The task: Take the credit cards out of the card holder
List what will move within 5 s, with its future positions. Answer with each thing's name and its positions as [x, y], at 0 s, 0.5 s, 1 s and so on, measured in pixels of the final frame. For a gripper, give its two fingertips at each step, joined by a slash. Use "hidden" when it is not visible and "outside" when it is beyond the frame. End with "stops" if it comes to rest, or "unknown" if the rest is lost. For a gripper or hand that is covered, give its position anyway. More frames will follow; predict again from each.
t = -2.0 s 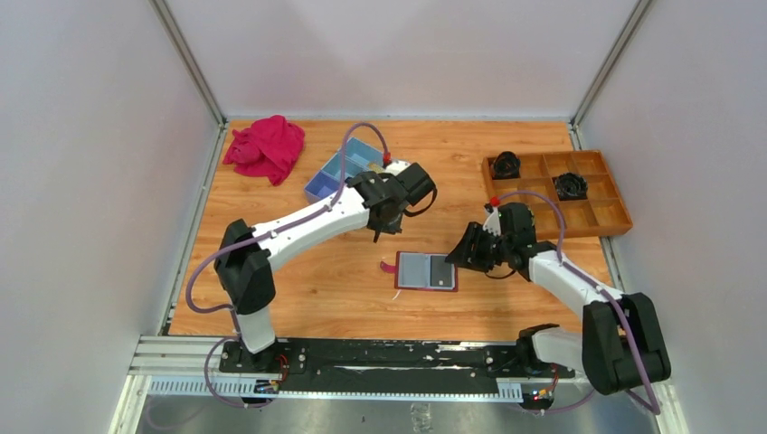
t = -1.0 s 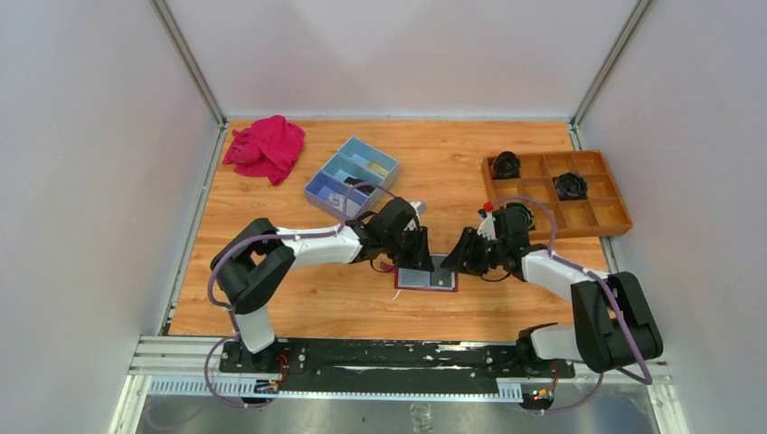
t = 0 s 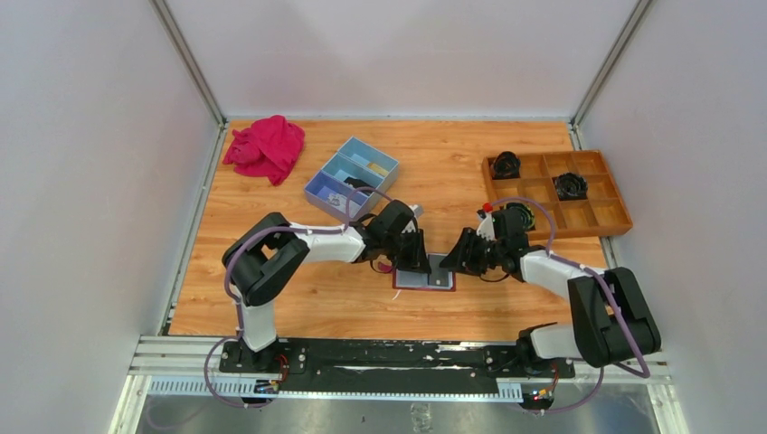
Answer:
black credit card: [439, 271] [435, 271] [434, 270] [425, 269] stops
robot's left gripper: [427, 272]/[432, 272] [427, 272]/[430, 271] [428, 270]/[428, 270] [419, 268]/[419, 268] stops
robot's right gripper: [440, 265]/[448, 268] [437, 265]/[444, 268] [436, 265]/[444, 268] [435, 265]/[442, 269] [436, 265]/[441, 268] [433, 271]/[437, 273] stops

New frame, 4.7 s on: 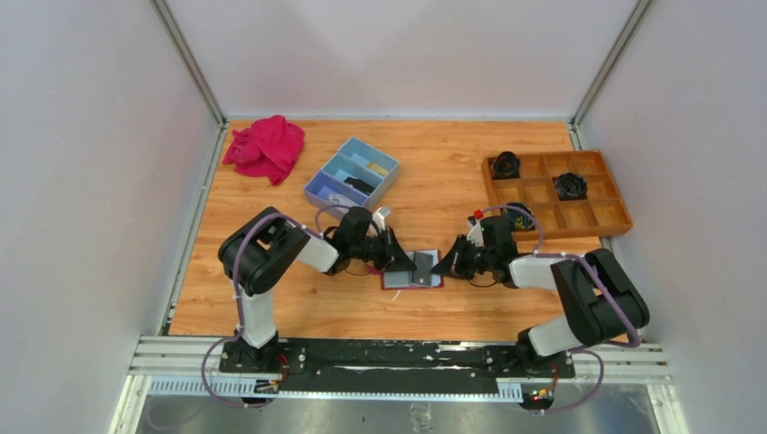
black credit card: [422, 269] [421, 269] [421, 269] [417, 268] [411, 267] [404, 267] [390, 248] [368, 214] [350, 184] stops
robot's left gripper: [417, 268]/[417, 268] [416, 269]/[416, 269] [415, 268]/[415, 268] [411, 269]/[411, 269] [401, 273]/[401, 273] [398, 271]/[398, 271] [393, 265]/[393, 265] [369, 219]/[369, 219] [348, 188]/[348, 188] [349, 180]/[349, 180] [343, 183]/[345, 180]
robot's right gripper: [432, 271]/[432, 271] [432, 271]/[432, 271] [432, 270]/[432, 270] [432, 271]/[432, 271] [432, 270]/[432, 270] [432, 270]/[432, 270] [432, 270]/[432, 270] [432, 266]/[438, 269] [444, 253]/[454, 256] stops

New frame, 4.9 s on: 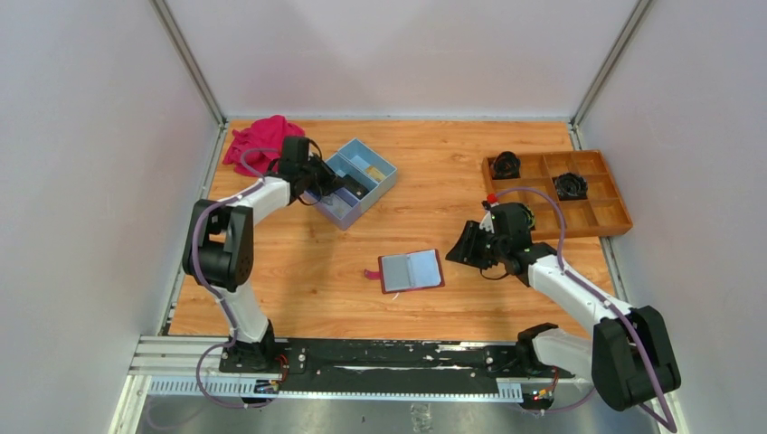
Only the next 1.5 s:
robot's left gripper: [344, 183]/[346, 181] [333, 173]/[335, 171] [342, 219]/[347, 217] [296, 216]/[310, 214]
robot's right gripper: [447, 256]/[457, 259] [447, 256]/[456, 259] [444, 256]/[458, 259] [470, 194]/[505, 197]

